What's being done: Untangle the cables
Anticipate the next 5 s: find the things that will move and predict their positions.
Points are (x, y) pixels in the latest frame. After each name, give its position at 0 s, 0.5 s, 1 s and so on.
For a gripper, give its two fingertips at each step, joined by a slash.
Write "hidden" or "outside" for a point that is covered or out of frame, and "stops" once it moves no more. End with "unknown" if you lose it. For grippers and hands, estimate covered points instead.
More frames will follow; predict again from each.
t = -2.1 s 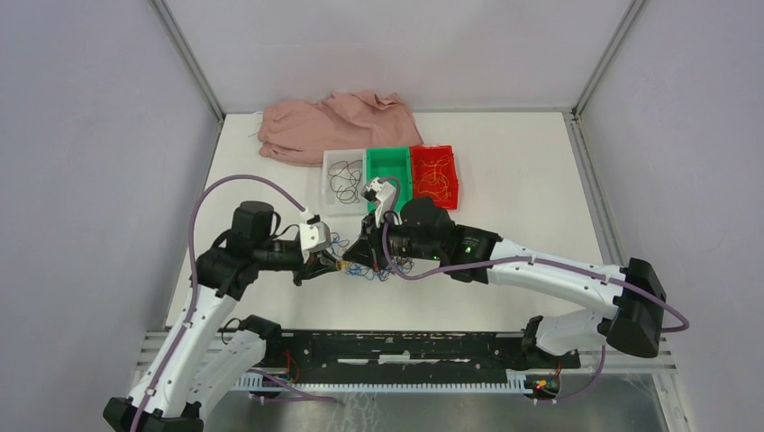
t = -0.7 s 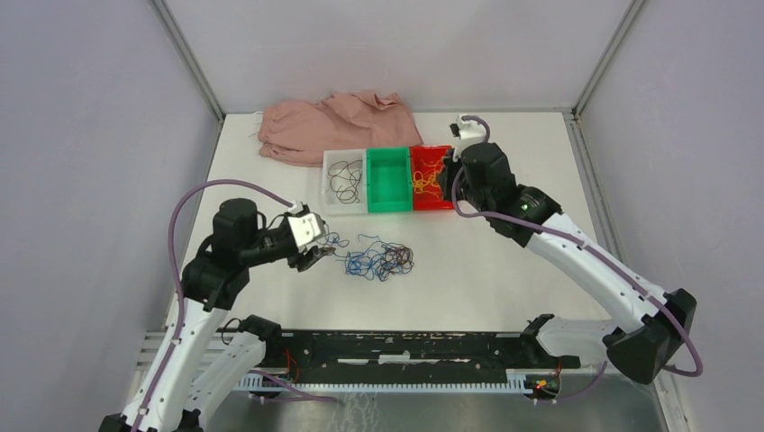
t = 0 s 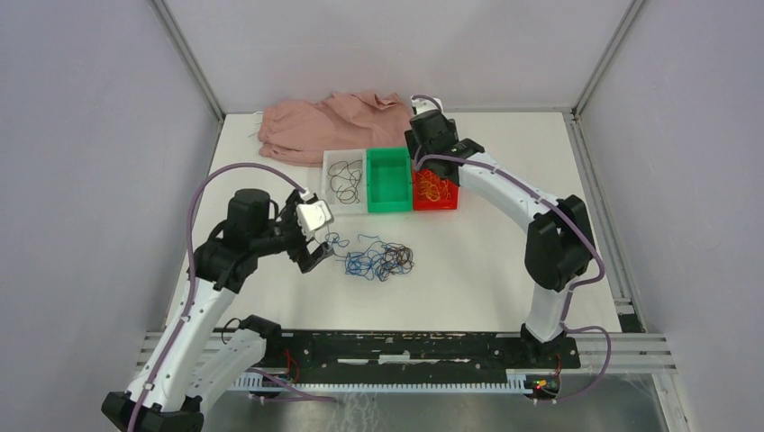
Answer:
dark blue cable: (362, 253) (362, 253) (362, 253) (357, 242) (342, 208) (333, 189) (332, 178) (351, 181) (371, 187) (379, 182) (386, 178)
dark blue cable: (376, 260) (376, 260) (376, 260) (372, 258) (358, 249) (344, 245) (334, 250) (328, 252) stops
light blue cable: (366, 263) (366, 263) (366, 263) (363, 261) (352, 256) (343, 252) stops
light blue cable: (371, 266) (371, 266) (371, 266) (367, 265) (354, 263) (346, 260) stops
brown cable: (396, 259) (396, 259) (396, 259) (392, 256) (379, 247) (367, 239) stops
robot's left gripper: (317, 217)/(333, 250) (310, 215)/(329, 243) (302, 217)/(322, 232) (321, 233)/(323, 234) (314, 159)/(314, 159) (321, 150)/(321, 150) (319, 134)/(319, 134) (333, 141)/(333, 141) (376, 152)/(376, 152) (382, 150)/(382, 150) (368, 144)/(389, 160)
robot's right gripper: (424, 158)/(448, 152) (376, 196)/(399, 184) (384, 234)/(405, 224) (386, 223)/(404, 216) (358, 220)/(379, 205) (321, 217)/(339, 197) (317, 217)/(325, 209) (358, 219)/(378, 204) (454, 184)/(482, 185) (475, 181)/(503, 186) (463, 183)/(489, 186)

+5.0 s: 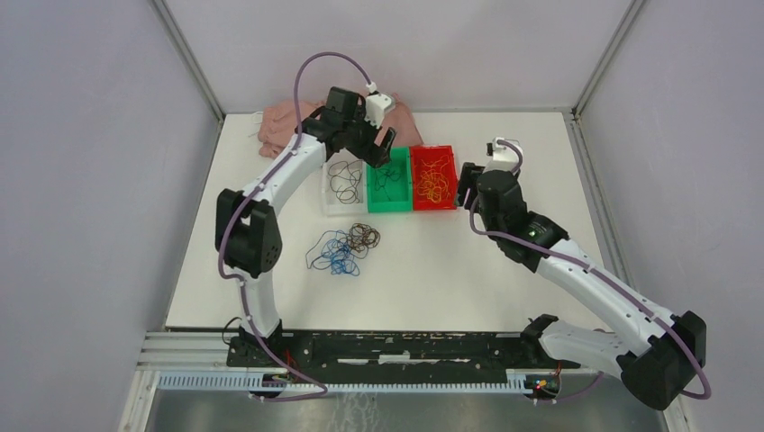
dark blue cable: (328, 251) (329, 251) (330, 251) (331, 247) (331, 239) (332, 231) (334, 225) (339, 225) (344, 224) (355, 183) (352, 149)
brown cable: (362, 237) (362, 237) (362, 237) (360, 239) (356, 243) (352, 248) (351, 254) (354, 263) (357, 272) (361, 265) (363, 254)
robot's left gripper: (366, 143)/(388, 159) (305, 211)/(323, 231) (309, 253)/(317, 269) (315, 254)/(318, 263) (309, 254)/(309, 254) (313, 206)/(313, 206) (327, 203)/(327, 203) (333, 200)/(333, 200) (343, 170)/(343, 170) (335, 123)/(335, 123) (316, 68)/(316, 68)
robot's right gripper: (458, 183)/(485, 185) (401, 218)/(424, 209) (397, 218)/(418, 209) (397, 220)/(414, 213) (387, 216)/(404, 209) (355, 221)/(374, 205) (336, 216)/(353, 196) (328, 205)/(346, 190) (343, 218)/(363, 207) (372, 238)/(393, 228) (368, 232)/(391, 218)

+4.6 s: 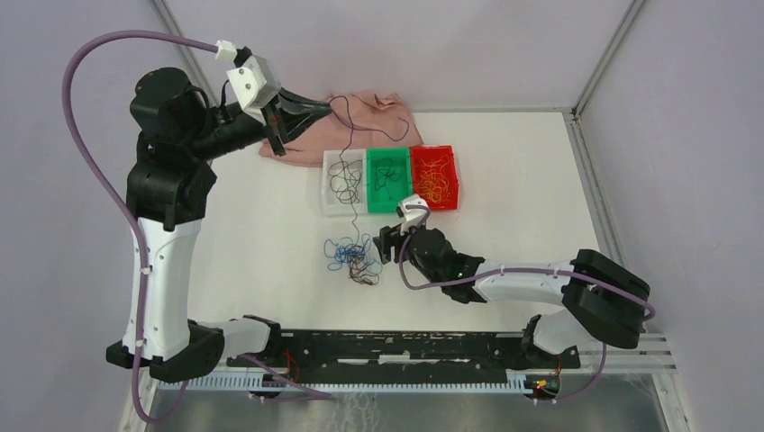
dark blue cable: (357, 171) (350, 141) (343, 133) (322, 124) (279, 106) (236, 88) (283, 102) (330, 115) (369, 120) (390, 107) (396, 107)
light blue cable: (346, 252) (346, 248) (362, 262) (391, 268) (402, 267) stops
light blue cable: (352, 255) (350, 251) (365, 265) (394, 274) (406, 275) stops
brown cable: (362, 265) (363, 250) (362, 256) (376, 263) (383, 266) stops
robot's left gripper: (331, 107)/(331, 107) (314, 63)/(314, 63) (304, 51)/(304, 51) outside outside outside (272, 4)/(272, 4) (321, 42)/(321, 42) (349, 44)/(349, 44) (362, 26)/(362, 26) (382, 22)/(382, 22)
robot's right gripper: (374, 237)/(396, 227) (352, 223)/(375, 205) (327, 215)/(346, 198) (369, 257)/(387, 245) (372, 253)/(394, 240) (382, 256)/(404, 241) (353, 215)/(376, 193) (377, 169)/(386, 164) (385, 151)/(394, 147) (389, 152)/(398, 148) (405, 148)/(416, 145)

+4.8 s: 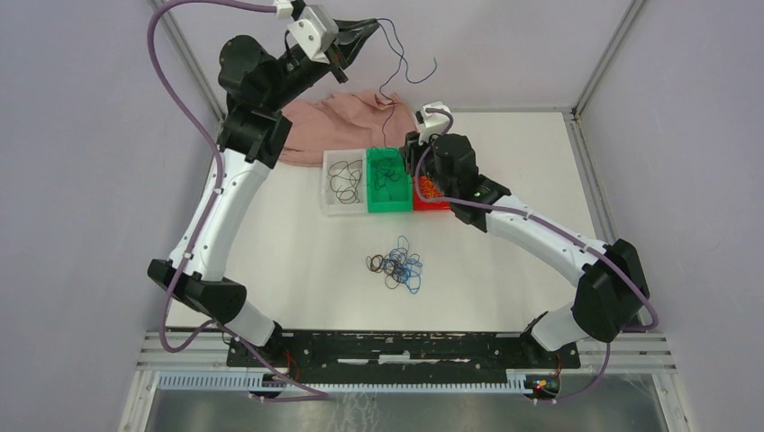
dark blue cable: (396, 104) (396, 114) (395, 130) (395, 143) (395, 155) (395, 167) (392, 176) (390, 183) (390, 183) (390, 183) hidden
robot's left gripper: (377, 21)/(377, 21) (383, 22)/(383, 22) (376, 52)/(376, 52) (369, 99)/(369, 99) (393, 120)/(393, 120) (393, 117)/(393, 117) (381, 154)/(381, 154) (380, 166)/(381, 167) (385, 136)/(393, 161) (382, 191)/(385, 216) (386, 215)/(394, 232)
robot's right gripper: (402, 147)/(413, 144) (409, 150)/(419, 147) (428, 167)/(449, 165) (443, 169)/(464, 169) (453, 170)/(475, 171) (459, 172)/(479, 173) (456, 172)/(476, 174) (458, 174)/(477, 176) (458, 174)/(477, 176) (446, 191)/(466, 192) (428, 241)/(445, 240)

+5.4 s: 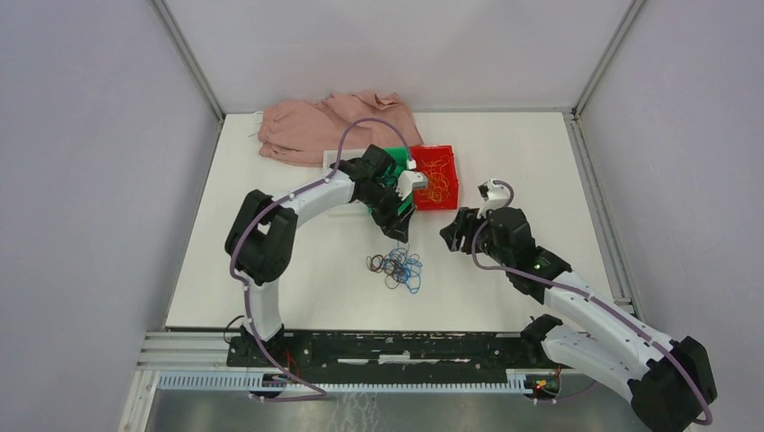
light blue cable: (405, 263) (405, 263) (405, 263) (405, 258) (404, 234) (405, 234) (410, 219) (414, 200) (395, 155) (387, 157) (388, 173)
light blue cable: (407, 272) (407, 272) (407, 272) (407, 270) (404, 247) (405, 260) (409, 269) (413, 275) (411, 291) (409, 298) (409, 298)
brown cable: (386, 267) (386, 267) (386, 267) (386, 265) (385, 249) (402, 252) (405, 263) (405, 276) (410, 277) stops
robot's left gripper: (398, 226)/(407, 241) (400, 232)/(405, 246) (404, 243)/(405, 246) (408, 233)/(408, 233) (407, 198)/(407, 198) (412, 194)/(412, 194) (413, 178)/(413, 178) (416, 143)/(416, 143) (387, 65)/(387, 65) (397, 116)/(397, 116) (388, 119)/(388, 119)
robot's right gripper: (441, 231)/(459, 229) (448, 234)/(465, 232) (451, 234)/(467, 232) (449, 232)/(469, 230) (423, 214)/(441, 206) (406, 203)/(422, 194) (397, 206)/(412, 199) (395, 232)/(410, 226) (407, 242)/(424, 237) (410, 211)/(430, 206) (423, 205)/(445, 201)

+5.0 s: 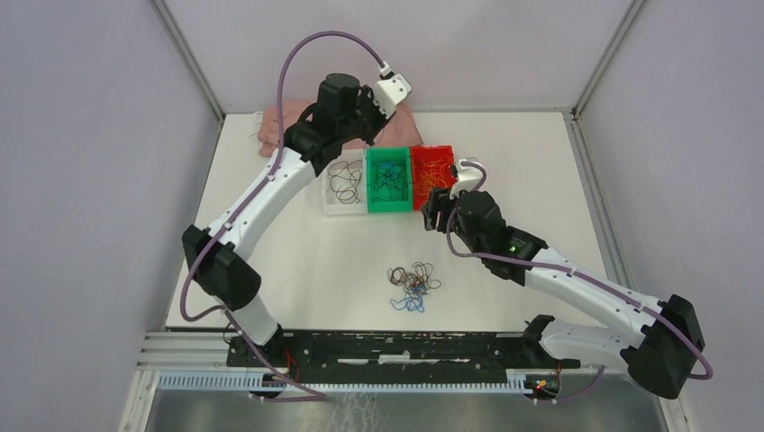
light blue cable: (409, 298) (409, 298) (409, 298) (409, 298) (409, 298) (406, 297) (399, 293) (392, 290) (388, 266) (382, 250) (381, 252)
robot's left gripper: (388, 119)/(388, 119) (393, 131)/(393, 131) (400, 146)/(400, 146) (393, 167)/(397, 171) (385, 149)/(402, 169) (367, 161)/(383, 185) (351, 168)/(369, 192) (350, 171)/(367, 195) (354, 200)/(365, 224) (373, 236)/(374, 263) (378, 251)/(378, 251)
robot's right gripper: (423, 205)/(445, 201) (442, 202)/(464, 201) (448, 201)/(469, 200) (451, 203)/(471, 202) (447, 212)/(468, 211) (423, 285)/(438, 274) (407, 316)/(419, 300) (402, 297)/(403, 295) (394, 266)/(394, 266) (385, 258)/(385, 258) (380, 257)/(383, 254)

